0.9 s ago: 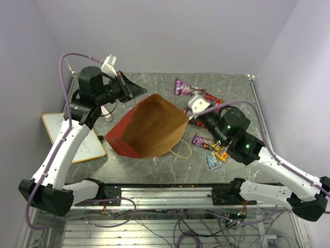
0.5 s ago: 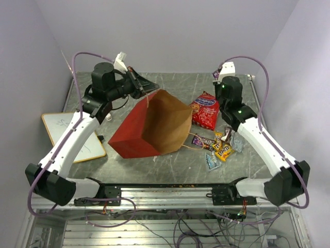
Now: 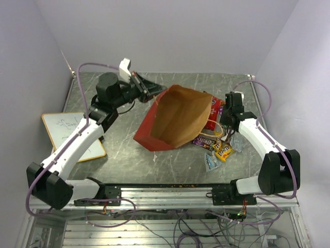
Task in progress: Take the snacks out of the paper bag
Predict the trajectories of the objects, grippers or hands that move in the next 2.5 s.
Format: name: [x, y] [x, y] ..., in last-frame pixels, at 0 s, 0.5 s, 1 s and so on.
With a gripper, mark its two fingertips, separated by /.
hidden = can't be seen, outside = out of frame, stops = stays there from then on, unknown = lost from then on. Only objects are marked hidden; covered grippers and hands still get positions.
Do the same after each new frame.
red paper bag: [173, 118] [162, 123] [147, 120] [140, 118] stops
purple candy packet: [222, 114] [219, 127] stops
robot's left gripper: [165, 87]/[165, 87] [140, 98]/[140, 98] [119, 92]/[120, 92] [99, 96]/[114, 85] [90, 77]/[107, 71] [83, 74]/[104, 76]
robot's right gripper: [224, 120]/[225, 121] [216, 130]/[222, 131] [212, 119]/[227, 122] [214, 111]/[234, 112] [234, 80]/[256, 80] [240, 82]/[262, 85]

